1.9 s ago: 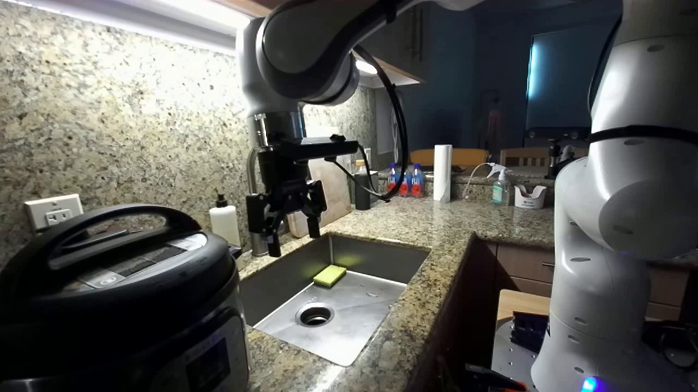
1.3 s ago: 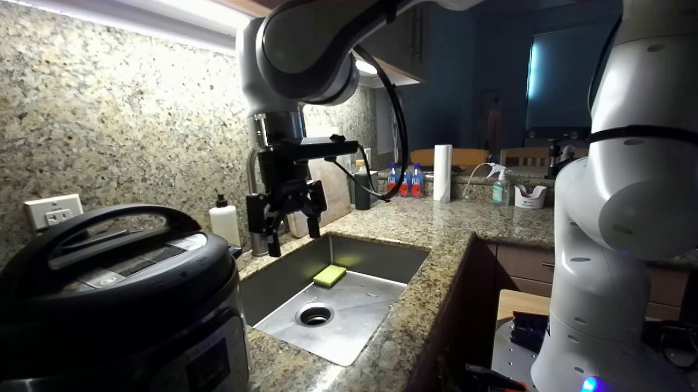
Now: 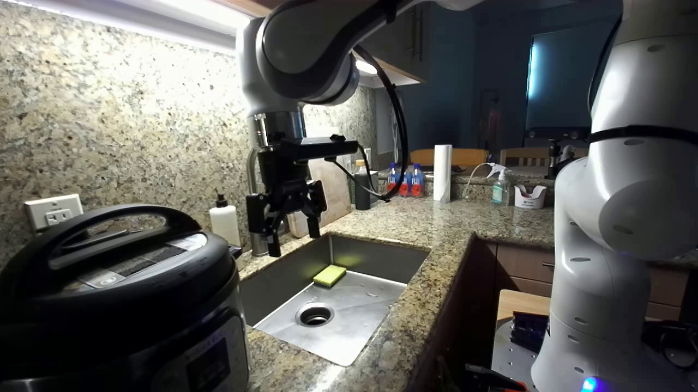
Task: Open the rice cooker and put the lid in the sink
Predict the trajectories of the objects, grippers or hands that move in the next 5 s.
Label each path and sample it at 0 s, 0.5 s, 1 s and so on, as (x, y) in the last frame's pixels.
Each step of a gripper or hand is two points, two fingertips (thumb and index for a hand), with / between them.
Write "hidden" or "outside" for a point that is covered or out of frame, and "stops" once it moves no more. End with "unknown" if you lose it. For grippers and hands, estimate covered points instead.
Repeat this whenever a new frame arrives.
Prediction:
black rice cooker lid: (118, 277) (121, 282) (124, 288) (127, 294) (129, 298) stops
steel and black rice cooker body: (123, 329) (129, 329) (134, 330) (139, 330) stops
human hand: outside outside outside (167, 301)/(59, 302) (187, 356)/(79, 306) (181, 350)/(78, 306) (192, 256)/(160, 233) (195, 251)/(188, 225) (157, 248)/(129, 240) outside outside

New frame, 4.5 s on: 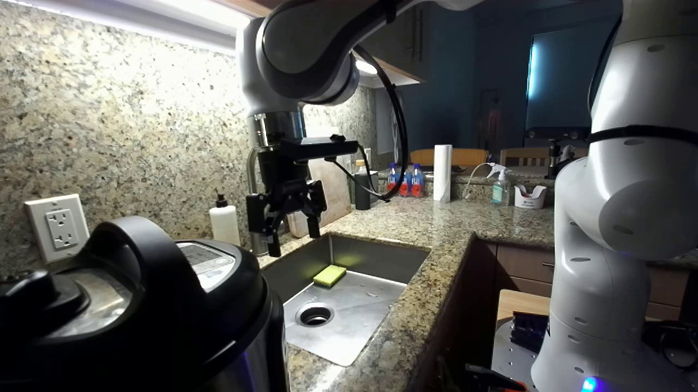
gripper: (315, 238)/(278, 256) (315, 238)/(278, 256) (315, 238)/(278, 256) (315, 238)/(278, 256) (315, 238)/(278, 256) (315, 235)/(279, 252) (310, 225)/(274, 239) (312, 204)/(275, 217) (309, 189)/(270, 201) (298, 184)/(254, 197) (282, 174)/(225, 185)

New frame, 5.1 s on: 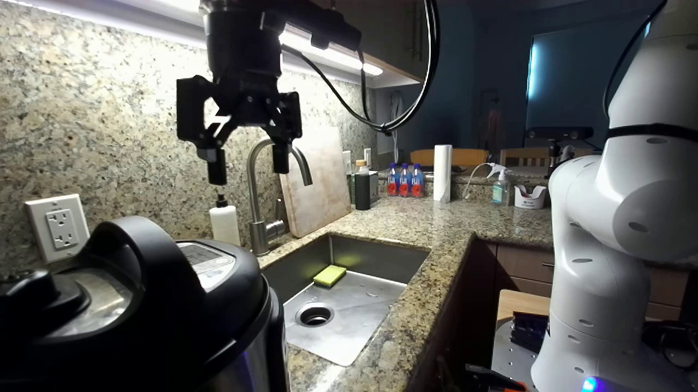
black rice cooker lid: (129, 301) (129, 301) (129, 301) (129, 301) (129, 301) (129, 301) (129, 301) (129, 300) (128, 300) (127, 295) (127, 285)
gripper: (280, 174)/(222, 184) (274, 169)/(202, 178) (266, 172)/(179, 183) (233, 181)/(122, 197) (197, 206)/(70, 234) (188, 216)/(71, 241) (182, 245)/(77, 276) (166, 256)/(122, 270) (154, 267)/(144, 270) (149, 260)/(140, 263) (138, 250)/(127, 253)

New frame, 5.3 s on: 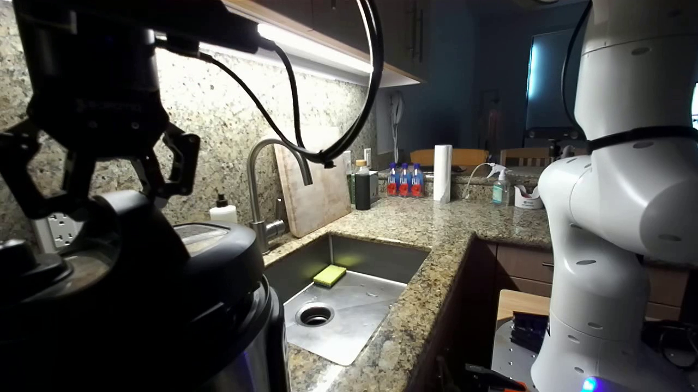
black rice cooker lid: (126, 280) (126, 269) (126, 257) (126, 245) (126, 227) (137, 211) (156, 196) (174, 181) (211, 183) (247, 189) (275, 199)
gripper: (135, 240)/(124, 243) (134, 232)/(123, 234) (134, 222)/(123, 224) (133, 210)/(122, 212) (136, 193)/(125, 194) (140, 185)/(130, 185) (156, 162)/(147, 162) (188, 148)/(181, 148) (228, 160)/(222, 160) (256, 167)/(251, 167) (284, 180)/(279, 180)

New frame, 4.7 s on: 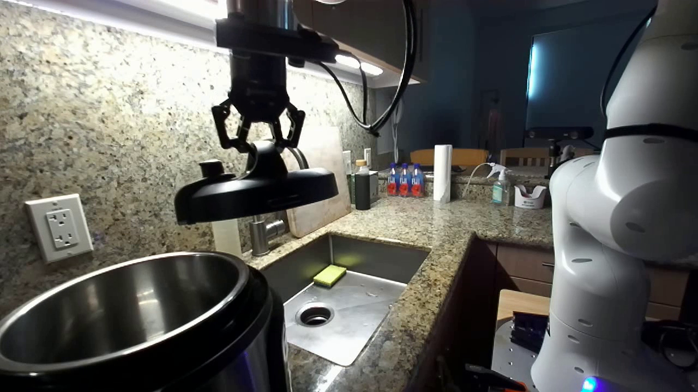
black rice cooker lid: (256, 191) (284, 203) (303, 213) (319, 223) (332, 234) (336, 243) (340, 252) (330, 253) (320, 254) (311, 255) (312, 261)
gripper: (264, 170)/(259, 170) (291, 183)/(287, 184) (308, 195)/(303, 195) (321, 204)/(317, 205) (332, 214)/(328, 215) (338, 223)/(334, 224) (339, 233)/(335, 234) (332, 237)/(328, 238) (324, 238)/(321, 239) (312, 238)/(309, 238) (315, 245)/(311, 245)

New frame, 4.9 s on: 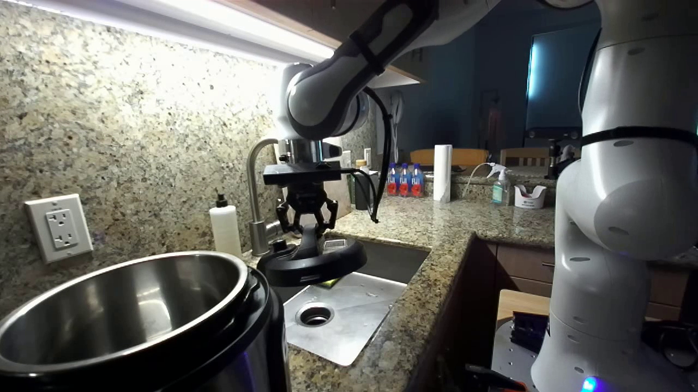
black rice cooker lid: (312, 260) (313, 268) (315, 278) (321, 290) (327, 299) (328, 305) (328, 311) (328, 316) (325, 319) (321, 321) (318, 321)
gripper: (314, 244)/(311, 245) (315, 253)/(312, 253) (316, 262)/(313, 262) (324, 274)/(321, 274) (327, 284)/(324, 284) (330, 292)/(327, 292) (329, 298)/(326, 298) (329, 301)/(327, 301) (317, 306)/(314, 305) stops

